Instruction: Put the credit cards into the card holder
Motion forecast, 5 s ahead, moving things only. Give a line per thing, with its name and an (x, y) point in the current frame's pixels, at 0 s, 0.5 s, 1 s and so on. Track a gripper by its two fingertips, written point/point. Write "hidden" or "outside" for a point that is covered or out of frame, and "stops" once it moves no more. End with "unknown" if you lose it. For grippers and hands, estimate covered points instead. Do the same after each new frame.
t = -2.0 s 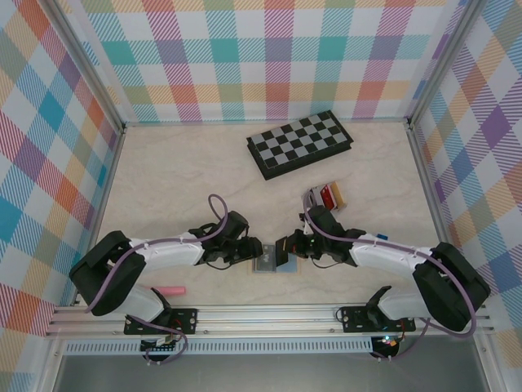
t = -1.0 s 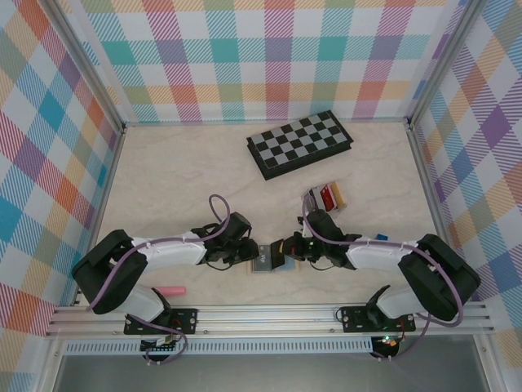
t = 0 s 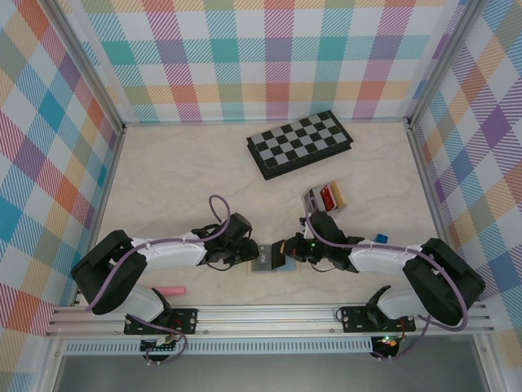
black credit card: (278, 254) (278, 254) (278, 254) (278, 254) (278, 254) (275, 253) (275, 255) (274, 257) (270, 257) (265, 258) (261, 259)
robot's right gripper: (282, 251)/(282, 251) (281, 251)/(281, 251) (282, 252)/(282, 252) (282, 250)/(282, 250) (280, 250)/(280, 250) (279, 251)/(279, 251) (278, 252)/(278, 252) (279, 254)/(279, 254) (272, 254)/(273, 254) (267, 255)/(271, 256) (266, 256)/(268, 256)

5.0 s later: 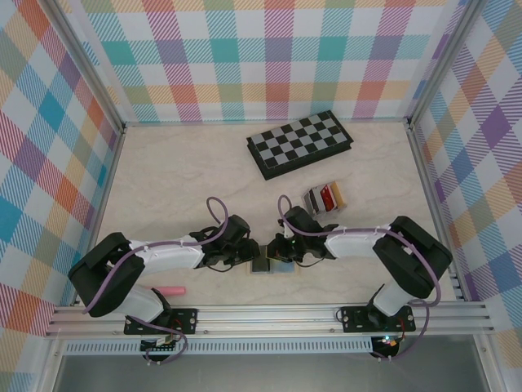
gold credit card with black stripe: (336, 194) (336, 194) (336, 194) hidden (336, 194) (337, 194) (340, 194) (340, 194) (328, 194) (306, 201) (294, 203)
robot's left gripper: (248, 256)/(257, 253) (248, 256)/(256, 254) (248, 257)/(256, 254) (244, 247)/(260, 242) (280, 218)/(295, 214) (284, 219)/(299, 214) (287, 218)/(301, 212) (287, 218)/(302, 212) (280, 223)/(294, 217) (269, 215)/(279, 205) (281, 209)/(285, 202)
robot's right gripper: (266, 256)/(268, 256) (272, 256)/(276, 257) (285, 257)/(291, 258) (320, 204)/(332, 206) (337, 192)/(351, 192) (338, 193)/(352, 192) (343, 190)/(350, 190) (346, 188)/(347, 188) (341, 184)/(341, 184) (309, 204)/(309, 204) (301, 201)/(301, 201)

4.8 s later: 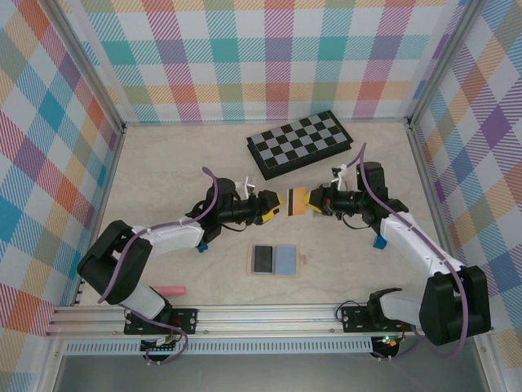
gold credit card with black stripe: (297, 202) (290, 204) (273, 222) (265, 251) (267, 257) (271, 258) (270, 259) (273, 259) stops
robot's left gripper: (278, 210)/(283, 202) (283, 205)/(285, 203) (272, 215)/(272, 215) (259, 253)/(259, 253) (263, 254)/(263, 254) (268, 256)/(268, 256) (269, 258)/(269, 258) (268, 258)/(268, 258) (271, 258)/(271, 258) (269, 258)/(270, 258) (269, 258)/(277, 256)
robot's right gripper: (304, 200)/(304, 200) (297, 202)/(297, 202) (290, 219)/(293, 220) (287, 252)/(291, 253) (293, 258)/(297, 258) stops

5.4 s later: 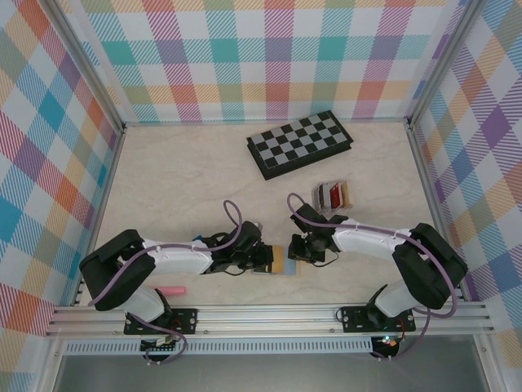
gold credit card with black stripe: (276, 259) (282, 261) (284, 261) (285, 261) (288, 261) stops
robot's left gripper: (267, 258)/(271, 258) (275, 259)/(282, 259) (276, 260)/(282, 260) (279, 260)/(287, 258) (279, 261)/(290, 258) (265, 261)/(279, 258) (253, 250)/(271, 247) (238, 253)/(256, 247) (245, 255)/(262, 248) (247, 258)/(263, 251) (252, 256)/(262, 252)
robot's right gripper: (293, 256)/(299, 257) (293, 256)/(299, 258) (295, 256)/(300, 257) (295, 256)/(299, 258) (296, 255)/(300, 258) (295, 254)/(301, 257) (299, 245)/(309, 248) (307, 246)/(322, 250) (306, 250)/(320, 254) (304, 253)/(316, 256) (306, 256)/(314, 258)

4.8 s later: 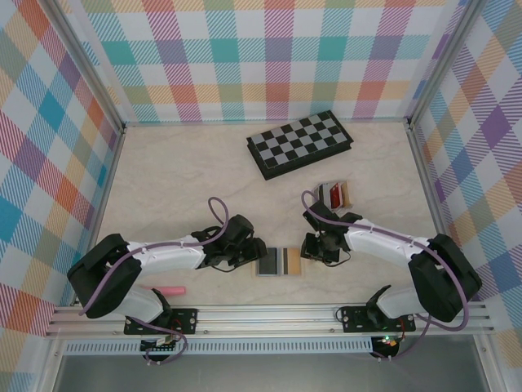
beige card holder wallet: (279, 261) (279, 261) (279, 261) (282, 261) (286, 260) (286, 259) (287, 258) (287, 258) (286, 257) (290, 258) (293, 259)
robot's left gripper: (251, 256)/(263, 251) (251, 254)/(263, 250) (248, 255)/(261, 250) (256, 253)/(262, 251) (275, 244)/(281, 241) (287, 250)/(295, 246) (285, 251)/(293, 248) (285, 251)/(293, 248) (281, 252)/(290, 249) (270, 254)/(281, 253) (279, 258)/(289, 257)

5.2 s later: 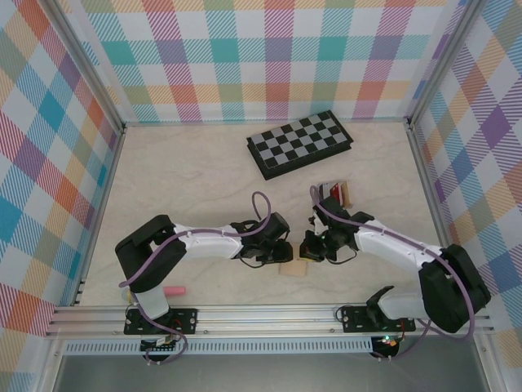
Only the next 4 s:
robot's left gripper: (281, 258)/(289, 257) (282, 258)/(289, 257) (282, 258)/(289, 257) (276, 254)/(286, 253) (212, 209)/(242, 204) (155, 200)/(185, 193) (157, 198)/(185, 192) (164, 196)/(191, 193) (169, 195)/(196, 193)
robot's right gripper: (301, 257)/(301, 257) (298, 259)/(298, 259) (297, 260)/(297, 260) (299, 247)/(309, 249) (368, 208)/(397, 216) (357, 195)/(384, 199) (349, 188)/(376, 191) stops

